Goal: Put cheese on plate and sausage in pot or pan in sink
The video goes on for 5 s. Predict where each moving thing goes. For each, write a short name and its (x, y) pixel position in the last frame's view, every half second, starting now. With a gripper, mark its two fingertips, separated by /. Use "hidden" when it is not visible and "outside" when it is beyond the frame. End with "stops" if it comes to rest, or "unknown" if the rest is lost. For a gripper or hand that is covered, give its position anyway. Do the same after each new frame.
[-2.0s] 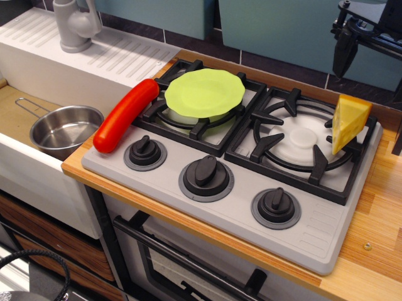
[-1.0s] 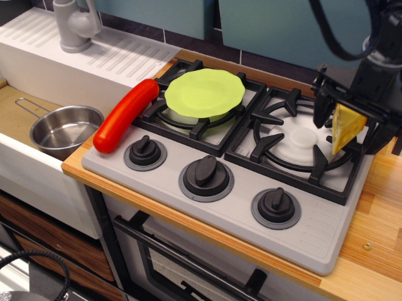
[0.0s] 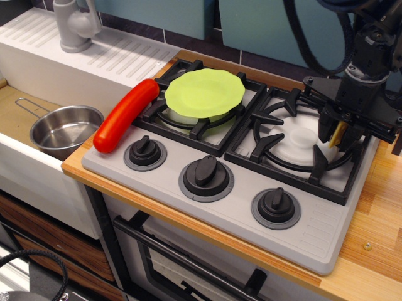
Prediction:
yellow cheese wedge: (347, 119) (347, 112) (351, 85) (322, 73) (275, 59) (227, 54) (213, 60) (201, 60) (192, 77) stops
black robot gripper: (324, 141)/(343, 150) (321, 134)/(342, 144) (325, 106)/(347, 117) (295, 90)/(314, 100) (247, 74)/(264, 83) (201, 70)/(216, 78) (185, 76)/(199, 85) (176, 71)/(193, 82) (178, 62)/(210, 84) (184, 32)/(219, 53) (193, 21)/(229, 43)

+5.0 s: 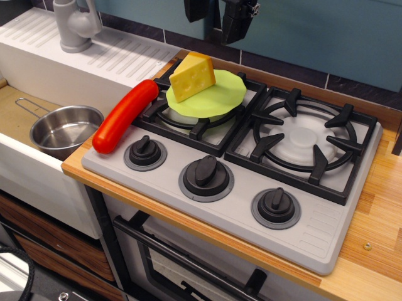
red sausage: (124, 115) (124, 115) (124, 115) (124, 115) (124, 115) (124, 115) (124, 115) (125, 115) (128, 117) (105, 98) (87, 57)
black robot gripper: (193, 21)/(229, 43) (190, 21)/(225, 44) (136, 23)/(168, 47) (107, 42)/(140, 65) (100, 65)/(134, 86) (100, 90)/(137, 110) (107, 102)/(140, 120) (115, 109)/(143, 126) (122, 115)/(145, 129) (97, 96)/(121, 110) (79, 57)/(104, 71)

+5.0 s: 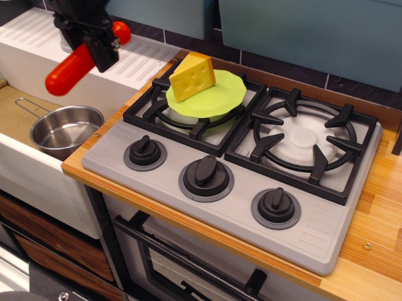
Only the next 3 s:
red sausage: (87, 57) (80, 63) (79, 87) (83, 102) (87, 117) (84, 114) (83, 113)
steel pot with wire handle: (67, 131) (67, 131) (68, 130) (72, 128) (76, 126) stops
black robot gripper: (79, 57)/(104, 71) (73, 62)/(94, 76) (72, 84)/(92, 98) (75, 100)/(94, 114) (77, 117)/(97, 130) (57, 77)/(83, 91) (48, 42)/(77, 56)

